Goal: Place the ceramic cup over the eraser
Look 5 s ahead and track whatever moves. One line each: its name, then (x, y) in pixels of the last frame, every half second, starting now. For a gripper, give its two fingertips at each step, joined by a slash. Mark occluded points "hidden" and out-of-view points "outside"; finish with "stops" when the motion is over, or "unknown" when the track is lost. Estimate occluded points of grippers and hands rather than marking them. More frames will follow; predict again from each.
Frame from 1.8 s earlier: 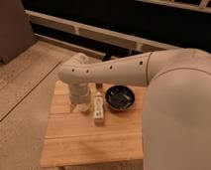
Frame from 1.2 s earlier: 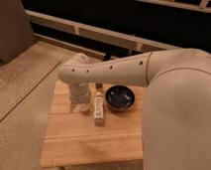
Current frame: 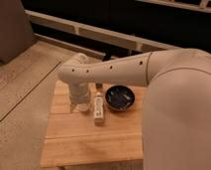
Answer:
robot's right gripper: (72, 112)/(93, 110) (72, 112)/(93, 109) (70, 101)/(90, 97) (78, 99)/(97, 94) (79, 97)/(96, 91) (77, 96)/(95, 89) (75, 97)/(92, 91) (75, 94)/(92, 88) (71, 96)/(88, 90) (71, 98)/(87, 92) (71, 100)/(87, 94)

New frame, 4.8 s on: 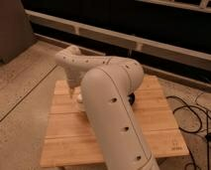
white ceramic cup: (83, 103) hidden hidden hidden hidden hidden (83, 75) (85, 66) (91, 64) stops
robot's right gripper: (71, 99)/(87, 93) (72, 102)/(88, 96) (79, 104)/(86, 101) (82, 95)/(83, 95) (84, 80)/(86, 80) (84, 80)/(86, 80) (84, 71)/(85, 71) (85, 62)/(86, 62) (92, 64)/(94, 63) stops

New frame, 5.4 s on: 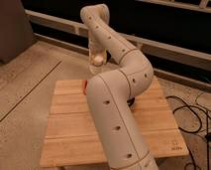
white ceramic cup: (97, 65) (96, 65) (102, 67) (103, 67) (102, 68) (101, 70) (101, 71) stops
robot's right gripper: (98, 66)/(99, 65) (97, 65)/(99, 65) (103, 68)/(105, 68) (104, 67)/(105, 67) (102, 69)/(103, 69) (102, 70)/(103, 70) stops

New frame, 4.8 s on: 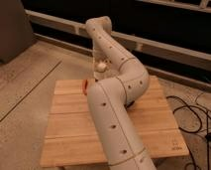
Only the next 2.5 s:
white ceramic cup: (101, 72) (101, 72) (101, 72) (100, 69) (96, 66) (96, 66)
robot's right gripper: (102, 71)/(103, 71) (102, 71)/(103, 71) (102, 71)/(103, 71) (101, 68)/(102, 67) (98, 67)/(99, 66) (98, 67)/(99, 67)

